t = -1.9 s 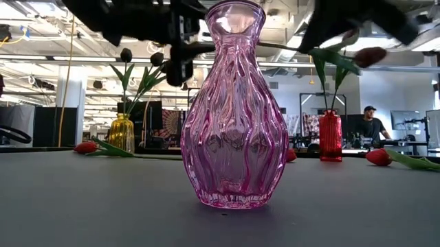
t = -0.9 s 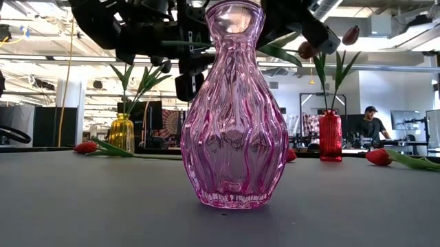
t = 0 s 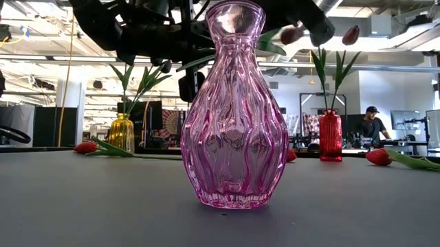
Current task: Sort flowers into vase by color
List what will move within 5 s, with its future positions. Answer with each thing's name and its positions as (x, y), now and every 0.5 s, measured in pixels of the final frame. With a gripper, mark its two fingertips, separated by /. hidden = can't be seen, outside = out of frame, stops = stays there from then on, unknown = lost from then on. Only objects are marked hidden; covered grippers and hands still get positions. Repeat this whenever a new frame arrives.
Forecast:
red tulip with green stem: (250, 45) (242, 18) hidden hidden hidden hidden hidden hidden hidden hidden hidden
robot's left gripper: (238, 48)/(238, 48) (238, 44)/(238, 44) (242, 11)/(242, 11) (242, 9)/(242, 9) (242, 12)/(242, 12) (242, 12)/(242, 12) (242, 15)/(242, 9) (240, 38)/(242, 28) (239, 41)/(242, 32) stops
robot's right gripper: (243, 39)/(239, 31) (277, 35)/(275, 32) outside/(262, 5) (244, 1)/(244, 8) outside outside (244, 3)/(244, 4) outside outside outside (308, 16)/(309, 16)

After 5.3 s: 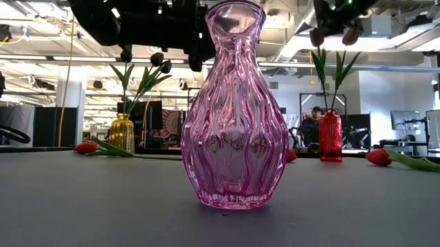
red tulip with green stem: (321, 21) (321, 39) (322, 50) (325, 47) (332, 43) (333, 50) (328, 58) (325, 62) (324, 64) stops
robot's right gripper: (315, 36)/(315, 37) (318, 54)/(319, 54) (316, 64)/(317, 64) (316, 65)/(316, 65) (327, 55)/(328, 56) (327, 58)/(328, 59) (321, 67)/(322, 67) (321, 74)/(322, 74) stops

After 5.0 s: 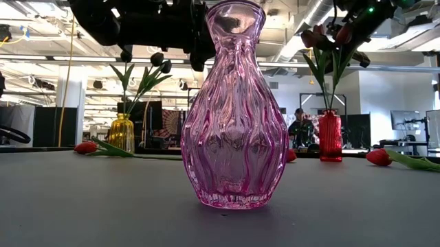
red tulip with green stem: (324, 66) (329, 69) (333, 69) (331, 76) (328, 85) (328, 88) stops
robot's left gripper: (240, 41)/(241, 32) (240, 41)/(241, 32) (240, 41)/(241, 32) (240, 41)/(241, 32) (240, 41)/(241, 32) (240, 42)/(241, 34) (240, 45)/(241, 36) (239, 51)/(240, 43) stops
robot's right gripper: (318, 74)/(320, 74) (318, 73)/(326, 76) (325, 62)/(334, 65) (326, 60)/(333, 60) (325, 67)/(332, 68) (322, 59)/(331, 62) (325, 42)/(333, 46) (314, 31)/(321, 36) outside outside (410, 74)/(421, 77)

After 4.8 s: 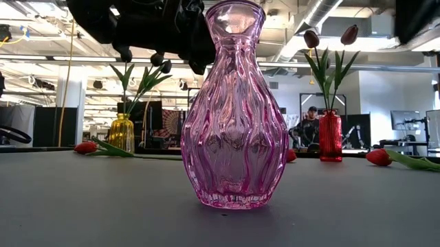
red tulip with green stem: (407, 161) (407, 161) (407, 161) (407, 161) (386, 117) (366, 73) (349, 38) hidden hidden (235, 27) (234, 58)
robot's left gripper: (239, 50)/(239, 42) (240, 50)/(239, 41) (239, 50)/(239, 42) (239, 52)/(238, 44) (239, 53)/(238, 44) (239, 53)/(238, 44) (239, 54)/(238, 45) (236, 65)/(236, 57) (234, 69)/(235, 61) (234, 71)/(234, 63) (232, 75)/(232, 68)
robot's right gripper: (396, 36)/(401, 43) (415, 109)/(428, 111) (419, 133)/(435, 133) outside outside (376, 126)/(376, 126) outside outside outside outside outside

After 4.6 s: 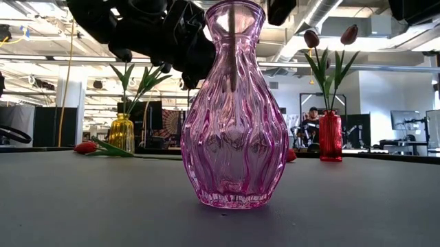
red tulip with green stem: (232, 38) (235, 63) (236, 79) stops
red tulip with green stem: (254, 155) (254, 155) (254, 155) (254, 155) (254, 155) (255, 155) (260, 110) (227, 36) hidden hidden hidden
robot's left gripper: (234, 71)/(234, 63) (230, 79)/(230, 73) (223, 95)/(225, 91) (223, 137)/(226, 136) (219, 161)/(221, 162) (217, 164)/(217, 164) (232, 118)/(232, 118) (234, 23)/(234, 23) outside outside outside
robot's right gripper: outside outside outside outside outside/(353, 3) outside/(352, 7) outside/(351, 5) outside/(346, 2) outside/(330, 2) outside/(325, 4) outside

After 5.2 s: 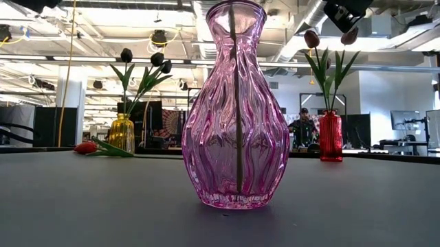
red tulip with green stem: hidden hidden (235, 8) (234, 11) (235, 13) (236, 15) (236, 18) (237, 24) stops

